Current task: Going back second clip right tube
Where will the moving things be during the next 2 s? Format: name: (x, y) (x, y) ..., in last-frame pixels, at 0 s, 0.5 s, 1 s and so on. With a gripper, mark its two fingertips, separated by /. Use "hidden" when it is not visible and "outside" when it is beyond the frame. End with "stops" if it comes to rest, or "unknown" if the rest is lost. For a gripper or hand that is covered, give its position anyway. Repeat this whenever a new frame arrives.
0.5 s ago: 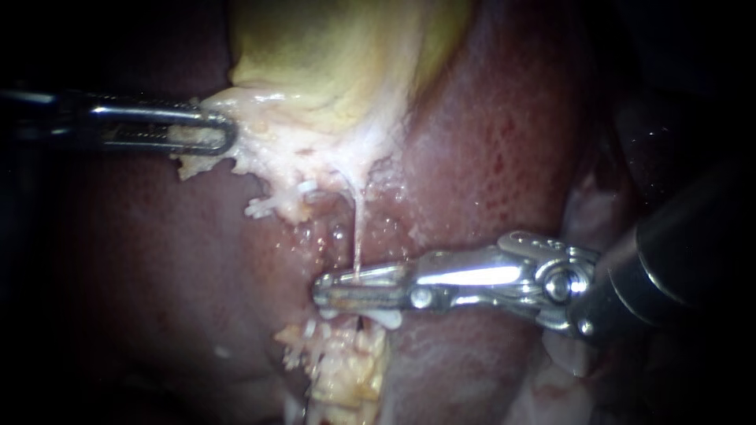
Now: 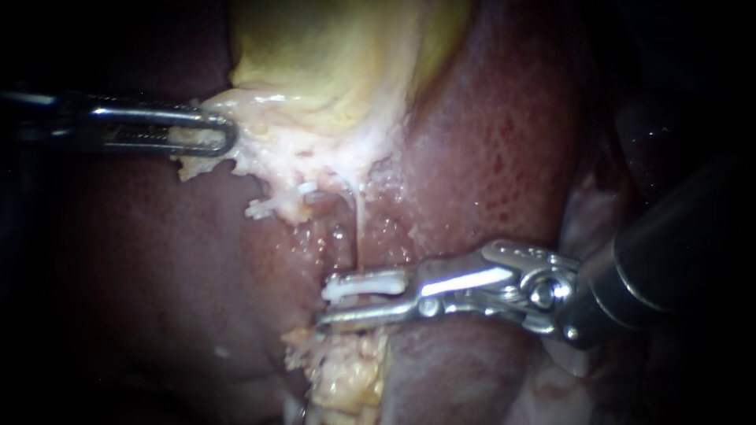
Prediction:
white surgical clip: (365, 286) (361, 259) (363, 257) (363, 255) (374, 257)
white surgical clip: (361, 311) (365, 280) (366, 279) (365, 279) (374, 279)
left gripper: (234, 141)/(230, 130) (234, 142)/(230, 131) (231, 143)/(228, 132) (235, 145)/(232, 135) (260, 159)/(257, 148)
right gripper: (328, 279)/(318, 321) (345, 247)/(331, 294) (380, 240)/(370, 296) (428, 217)/(423, 282) (456, 205)/(454, 277)

